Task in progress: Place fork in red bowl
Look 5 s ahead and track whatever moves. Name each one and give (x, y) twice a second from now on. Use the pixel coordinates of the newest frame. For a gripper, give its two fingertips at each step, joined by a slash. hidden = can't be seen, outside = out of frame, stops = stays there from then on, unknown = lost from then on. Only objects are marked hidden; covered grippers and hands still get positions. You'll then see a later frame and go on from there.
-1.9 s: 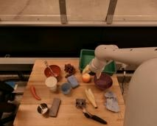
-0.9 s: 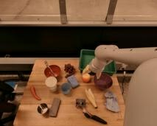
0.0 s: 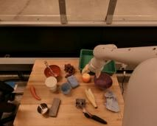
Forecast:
robot's right gripper: (84, 73)/(98, 76) (71, 70)/(85, 71) (54, 65)/(68, 63) (44, 63)/(59, 60) (47, 66)/(61, 63) (46, 67)/(60, 65) (41, 67)/(53, 66) (42, 68)/(54, 67) (43, 69)/(55, 69) (47, 70)/(52, 69) (49, 70)/(51, 70)

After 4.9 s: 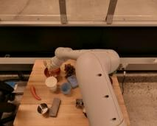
metal fork: (50, 69) (49, 69) (49, 69) (49, 69) (50, 69) (49, 69) (49, 70) (51, 69) (52, 69) (55, 66) (57, 63)
red bowl: (52, 72) (52, 72) (52, 72) (52, 71) (52, 72) (53, 72) (55, 73) (56, 78) (56, 82) stops
white paper cup: (52, 84) (52, 84) (52, 84) (52, 84) (52, 84) (52, 84) (52, 84) (47, 91) (43, 97) (45, 98) (46, 98)
robot's right gripper: (49, 70)/(51, 70) (47, 70)/(52, 70) (44, 70)/(54, 70) (44, 70)/(54, 70) (44, 70)/(54, 70) (47, 71)/(51, 71) (49, 70)/(50, 70) (49, 69)/(50, 69) (50, 65)/(51, 65) (54, 61)/(55, 61) (56, 58)/(57, 58)

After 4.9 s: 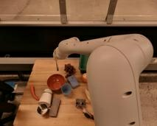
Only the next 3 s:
metal fork: (57, 63) (56, 65) (55, 69) (55, 73) (55, 75) (55, 78) (56, 79)
robot's right gripper: (56, 58)/(57, 58) (56, 60)/(57, 60) (55, 64)/(56, 64) (54, 70)/(55, 70) (52, 75)/(56, 76) (49, 76)/(61, 78) (49, 75)/(61, 77)

